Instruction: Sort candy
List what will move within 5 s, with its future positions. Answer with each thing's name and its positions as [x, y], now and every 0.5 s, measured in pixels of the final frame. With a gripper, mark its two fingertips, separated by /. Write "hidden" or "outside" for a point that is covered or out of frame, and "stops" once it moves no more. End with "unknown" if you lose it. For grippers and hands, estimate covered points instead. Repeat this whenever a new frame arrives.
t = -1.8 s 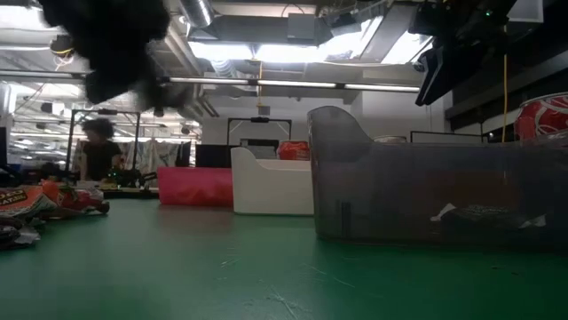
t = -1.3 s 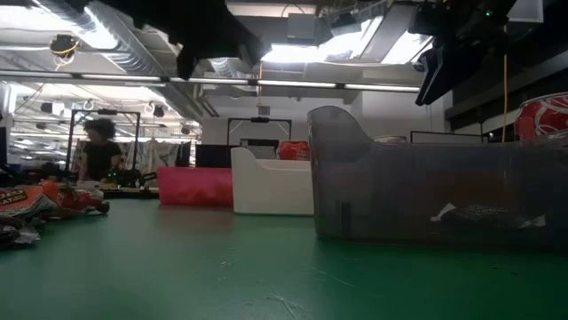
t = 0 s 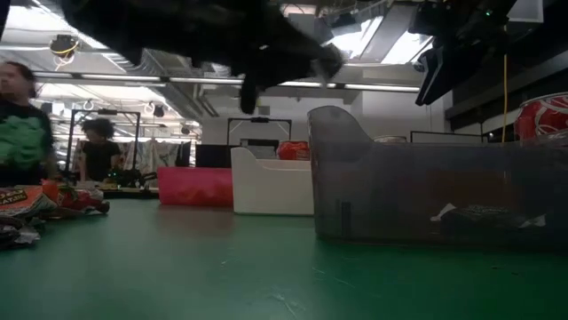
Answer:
dark brown and silver candy wrapper: [327, 64] [399, 77] [430, 126] [459, 178] [484, 222] stops
robot's left gripper: [335, 64]/[336, 60] [423, 62]/[426, 58] [415, 74]/[431, 55] [414, 65]/[429, 47] [373, 50]/[382, 33] outside [201, 38]/[196, 17] [138, 31]/[126, 2] [19, 20]/outside [54, 84]/[52, 73] [90, 162]/[102, 159]

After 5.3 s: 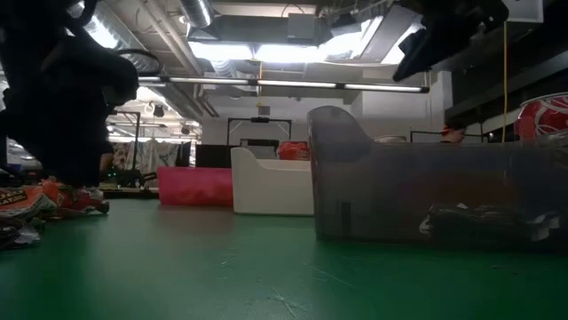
red candy wrapper: [80, 202] [84, 201] [94, 194] [138, 155] [201, 96] [240, 59] [244, 51] [254, 37] [264, 22] stops
robot's left gripper: [75, 191]/[87, 188] [71, 210]/[83, 207] [79, 208]/[86, 206] [155, 166]/[160, 158] [253, 63]/[255, 49] [256, 65]/[258, 51] [258, 56]/[259, 42] [269, 44]/[270, 29] [275, 29]/[277, 14] stops
robot's right gripper: [408, 72]/[398, 78] [404, 63]/[396, 72] [408, 57]/[399, 68] [391, 42]/[383, 54] outside outside outside/[264, 13] [290, 13]/[259, 17] [285, 11]/[257, 13] [280, 13]/[261, 14] [279, 13]/[263, 14]

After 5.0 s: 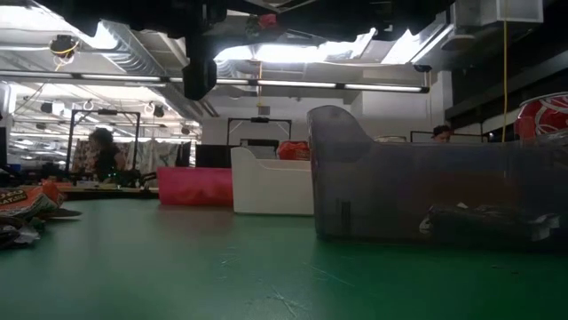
red candy wrapper: [265, 26] [271, 27] [310, 23] [399, 10] hidden hidden hidden hidden hidden hidden hidden
robot's left gripper: [278, 32]/[279, 18] [275, 48]/[279, 10] [271, 56]/[275, 17] [261, 56]/[262, 15] [253, 45]/[249, 2] [242, 33]/outside [199, 89]/[185, 48] [102, 150]/[71, 112] [32, 164]/outside [46, 165]/[22, 145] [38, 213]/[8, 206]
robot's right gripper: [279, 13]/[263, 14] [279, 14]/[263, 15] [296, 20]/[281, 20] outside/[367, 6] outside outside outside outside outside outside outside

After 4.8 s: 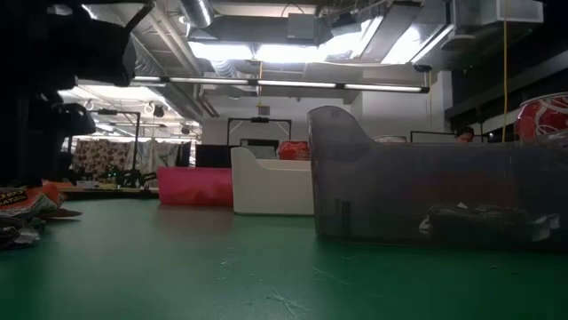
orange Reese's wrapper: [27, 200] [28, 201] [82, 168] [136, 135] [279, 69] [288, 94] [290, 133] [292, 167] stops
robot's left gripper: [34, 193]/[5, 180] [45, 214]/[23, 210] [36, 209]/[35, 208] [128, 148]/[128, 148] [293, 55]/[293, 55] [290, 85]/[292, 83] [286, 89]/[293, 82] [277, 76]/[282, 66] [129, 101]/[114, 84] [45, 162]/[12, 154] [30, 220]/outside
robot's right gripper: outside outside outside outside/[556, 18] outside [418, 27]/[410, 29] [395, 28]/[386, 36] stops

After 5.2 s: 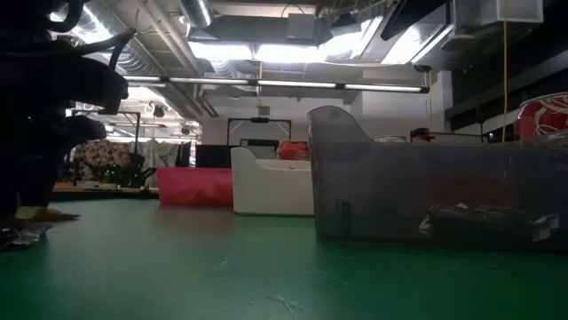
yellow candy wrapper: [34, 210] [51, 207] [217, 147] [216, 144] [215, 141] [215, 144] [217, 158] [220, 171] stops
robot's left gripper: [24, 227]/outside [73, 220]/[72, 220] [234, 149]/[234, 149] [255, 97]/[255, 97] [230, 129]/[230, 129] [220, 132]/[223, 133] [222, 126]/[227, 125] [178, 120]/[182, 115] [82, 121]/[86, 105] [26, 128]/[31, 112] outside
robot's right gripper: [395, 29]/[387, 36] [395, 29]/[387, 36] [396, 29]/[387, 36] [421, 31]/[410, 39] [422, 62]/[413, 72] [418, 90]/[410, 97] stops

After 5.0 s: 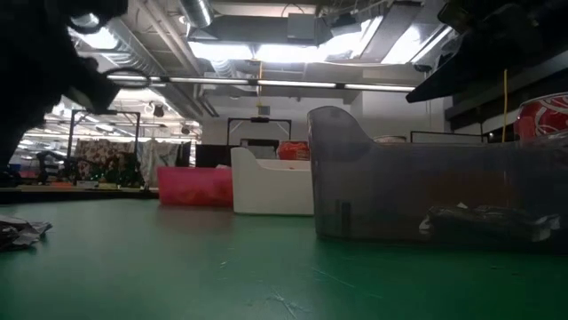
dark crumpled candy wrapper: hidden hidden hidden hidden [297, 28] [336, 26] [350, 216] stops
robot's left gripper: outside outside outside [41, 194]/[41, 193] [288, 44]/[288, 40] outside [358, 64]/[366, 47] [273, 70]/[268, 50] [58, 152]/[5, 147] [13, 175]/outside outside
robot's right gripper: [419, 91]/[410, 99] [419, 91]/[410, 99] [419, 91]/[410, 99] [419, 91]/[410, 98] [419, 91]/[410, 99] [418, 90]/[410, 97] [416, 19]/[398, 45] outside/[409, 33] stops

